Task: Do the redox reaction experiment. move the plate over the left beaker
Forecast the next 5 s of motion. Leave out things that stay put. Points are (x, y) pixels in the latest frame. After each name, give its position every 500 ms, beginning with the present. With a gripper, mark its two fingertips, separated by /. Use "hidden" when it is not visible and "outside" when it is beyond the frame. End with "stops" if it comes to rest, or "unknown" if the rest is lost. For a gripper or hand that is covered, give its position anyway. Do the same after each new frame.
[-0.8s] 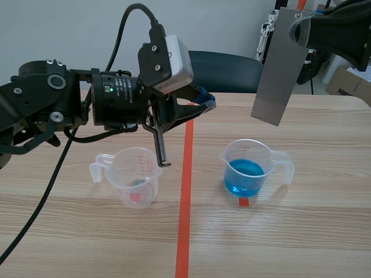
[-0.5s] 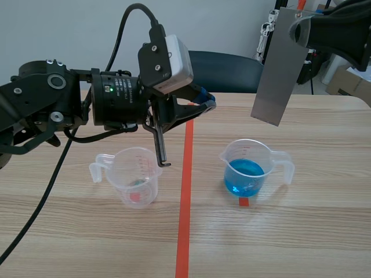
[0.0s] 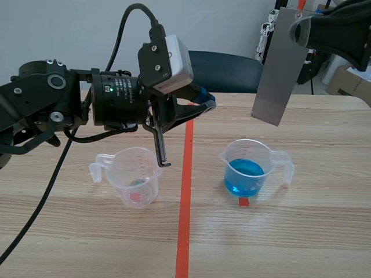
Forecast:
metal plate with red clip: (282, 64) (282, 64) (282, 64) (263, 69) (228, 59) (169, 48) (122, 63) (104, 88) (109, 103) stops
robot's left gripper: (211, 105)/(211, 105) (211, 105)/(211, 105) (164, 119)/(164, 119) (123, 148)/(123, 148) (83, 168)/(83, 168) (63, 214)/(63, 214) (41, 222)/(87, 262) (19, 267)/outside outside (10, 265)/outside (14, 255)/(81, 277)
robot's right gripper: (301, 26)/(301, 26) (301, 26)/(301, 26) (301, 26)/(301, 26) (300, 20)/(300, 20) (247, 41)/(247, 41) (178, 12)/(178, 12) (122, 18)/(123, 18) (98, 57)/(99, 56) (104, 72)/(104, 72) stops

